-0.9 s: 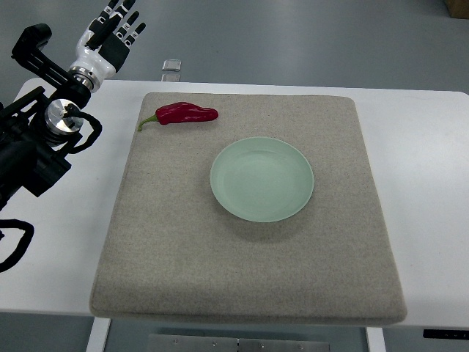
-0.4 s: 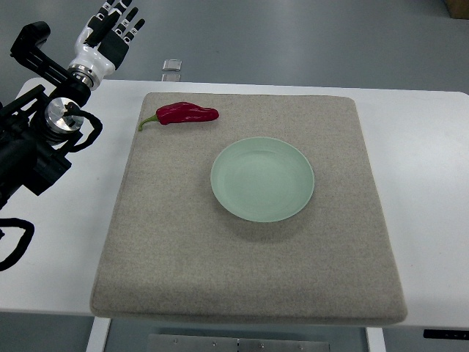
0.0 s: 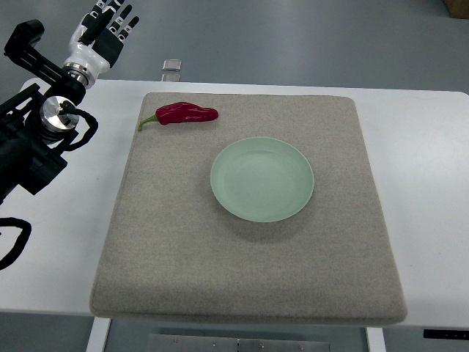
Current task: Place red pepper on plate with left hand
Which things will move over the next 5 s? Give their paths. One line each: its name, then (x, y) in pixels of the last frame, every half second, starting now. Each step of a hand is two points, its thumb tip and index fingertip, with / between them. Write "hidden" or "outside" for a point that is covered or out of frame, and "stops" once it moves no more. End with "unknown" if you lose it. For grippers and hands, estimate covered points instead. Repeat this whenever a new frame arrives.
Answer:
red pepper: (182, 114) (182, 114) (182, 114) (182, 114) (182, 114) (182, 114) (181, 117) (186, 120) (204, 113) (251, 122) (272, 146)
left robot hand: (122, 0)/(108, 0) (169, 16)/(151, 1) (203, 59)/(192, 20) (193, 88)/(192, 45) (182, 117)/(193, 69) (181, 132)/(195, 88) (182, 135)/(195, 105) (189, 126)/(198, 111) (208, 119)/(215, 104) (253, 128)/(263, 113) (272, 153)/(284, 140)

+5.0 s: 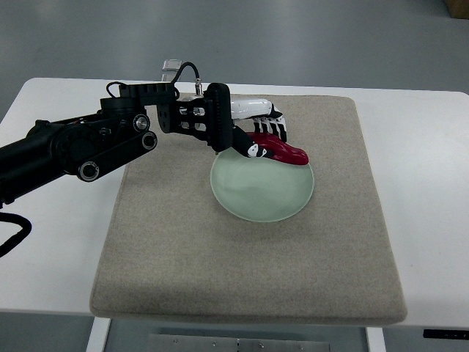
red pepper: (273, 147) (273, 161) (273, 166) (273, 171) stops
left robot hand: (273, 154)/(284, 141) (272, 167)/(284, 154) (251, 147)/(265, 116) (230, 126)/(246, 79) (211, 99)/(214, 47) (194, 67)/(175, 21) (183, 39)/(158, 11) (167, 13)/(145, 4) (154, 2)/(138, 1) (150, 2)/(135, 0) (148, 1)/(133, 0)

